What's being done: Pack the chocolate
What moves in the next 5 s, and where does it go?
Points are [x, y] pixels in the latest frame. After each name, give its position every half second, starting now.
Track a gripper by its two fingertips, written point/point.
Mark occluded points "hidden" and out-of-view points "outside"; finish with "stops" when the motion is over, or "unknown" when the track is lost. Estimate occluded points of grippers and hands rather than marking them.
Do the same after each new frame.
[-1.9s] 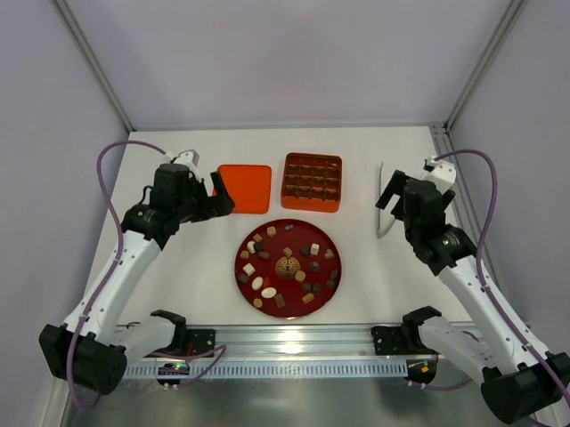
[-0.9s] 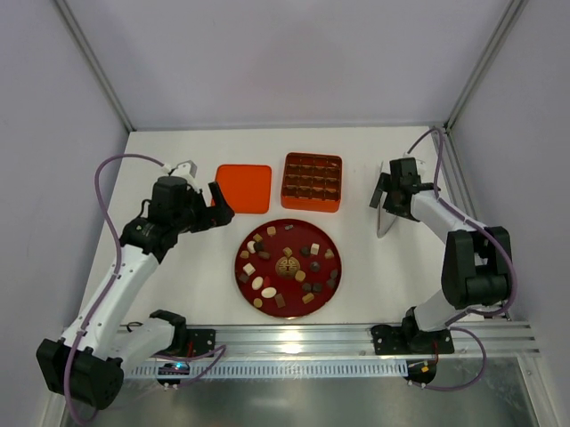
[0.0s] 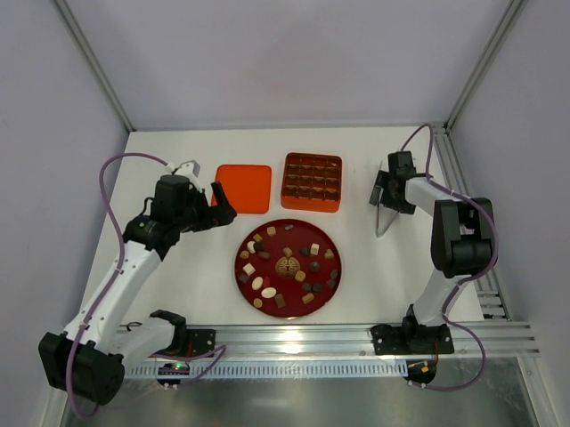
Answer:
metal tongs: [391, 197] [390, 197] [387, 191] [380, 191] [366, 212] [348, 240] [340, 255] [338, 262] stops
robot's right gripper: [378, 204]/[401, 211] [377, 204]/[397, 210] [379, 198]/[394, 202] [374, 195]/[388, 198] [358, 215]/[373, 216] [340, 250]/[353, 248] [332, 260]/[344, 257] [333, 265]/[344, 263] stops

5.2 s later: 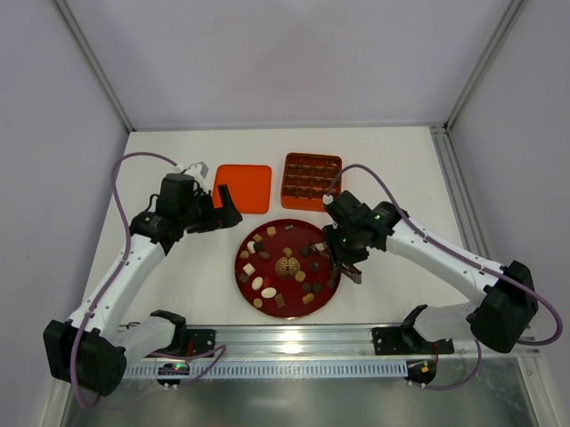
metal tongs: [337, 262] [337, 257] [334, 237] [322, 183] [308, 166] [309, 165] [308, 165] [308, 165] [319, 192] [317, 228] [313, 254]
white chocolate cube: [319, 247] [322, 245] [317, 225] [305, 172] [295, 159] [297, 158] [297, 159] [295, 165] stops
robot's right gripper: [333, 267]/[344, 264] [335, 261]/[344, 258] [333, 248]/[343, 246] [321, 184]/[330, 183] [307, 172]/[315, 172] [306, 170]/[315, 170] [304, 171]/[315, 171] [303, 170]/[315, 170] [318, 196]/[331, 195] [316, 255]/[328, 251] [309, 262]/[320, 258]

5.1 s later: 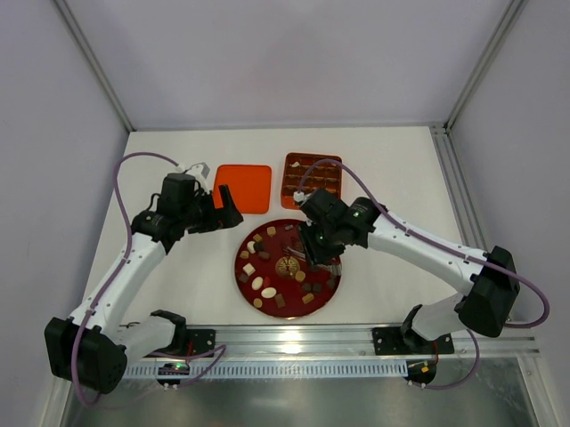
metal tongs: [313, 257] [312, 257] [316, 227] [320, 197] [324, 168] [324, 169] [322, 172] [325, 202] [332, 245] [329, 254] [327, 261]
tan square chocolate: [288, 252] [289, 249] [297, 220] [304, 190] [312, 161] [312, 161] [307, 165] stops
robot's right gripper: [309, 263]/[320, 258] [309, 266]/[317, 263] [314, 243]/[321, 240] [326, 180]/[333, 180] [319, 175]/[326, 174] [318, 175]/[327, 175] [317, 172]/[327, 172] [317, 215]/[327, 212] [328, 253]/[339, 248] [325, 262]/[336, 257] [324, 267]/[335, 262]

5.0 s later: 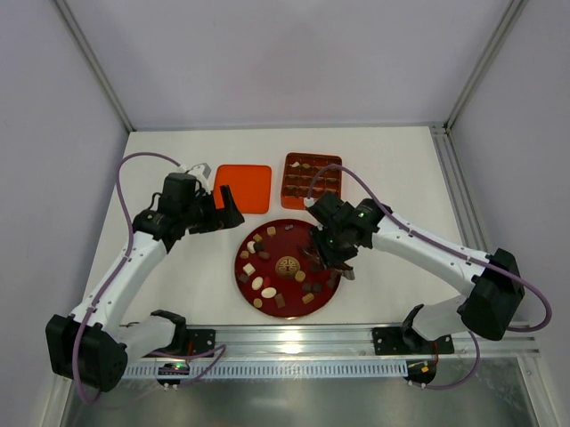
metal tongs: [327, 261] [327, 258] [324, 246] [321, 227] [326, 187] [332, 166] [333, 164] [328, 172] [314, 202] [314, 254] [321, 270]
dark chocolate piece: [305, 251] [307, 250] [306, 238] [302, 217] [311, 179] [320, 162] [319, 167] [319, 168] hidden [319, 168] [319, 168]
robot's right gripper: [324, 267]/[335, 262] [325, 266]/[334, 262] [323, 256]/[331, 252] [320, 235]/[329, 232] [327, 181]/[335, 179] [328, 173]/[336, 172] [329, 169]/[340, 169] [328, 170]/[339, 169] [311, 206]/[322, 203] [309, 261]/[319, 255] [322, 276]/[334, 268]

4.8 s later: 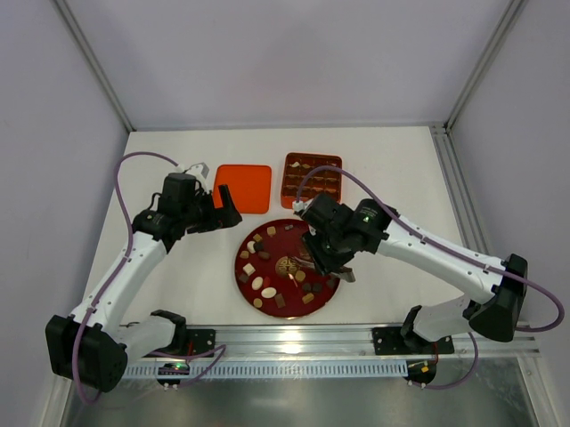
metal tongs: [322, 268] [321, 274] [322, 279] [321, 281] [319, 277] [319, 257] [330, 205] [338, 167] [344, 164] [346, 167] [346, 168]
rounded caramel chocolate: [300, 276] [300, 276] [300, 276] [300, 275] [298, 271] [298, 250] [313, 197] [325, 159] [334, 157] [337, 160] [335, 164]
robot's right gripper: [319, 272]/[330, 265] [321, 279]/[333, 271] [322, 286]/[334, 277] [321, 286]/[329, 280] [320, 282]/[327, 276] [318, 267]/[325, 262] [327, 208]/[335, 205] [334, 169]/[343, 168] [343, 169]/[351, 168] [342, 171]/[350, 171] [341, 174]/[352, 174]

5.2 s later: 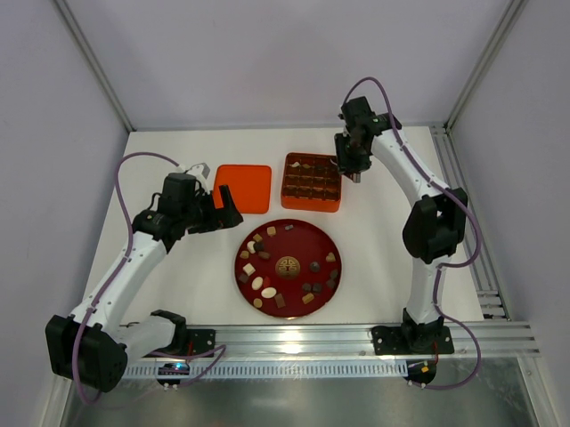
metal tongs: [346, 168] [321, 214] [313, 273] [306, 290] [306, 296] [307, 299] [309, 294] [314, 272] [316, 205] [311, 170] [308, 172]
brown rectangular chocolate: [280, 301] [280, 301] [280, 301] [280, 301] [280, 300] [280, 299] [283, 292] [289, 268] [293, 193] [292, 159] [290, 163]
robot's right gripper: [340, 174]/[351, 173] [319, 221]/[331, 216] [312, 279]/[321, 272] [306, 298]/[316, 288] [304, 306]/[315, 294] [303, 307]/[313, 297] [309, 301]/[315, 295] [314, 279]/[321, 274] [322, 201]/[330, 199] [306, 175]/[313, 173] [307, 177]/[314, 175]

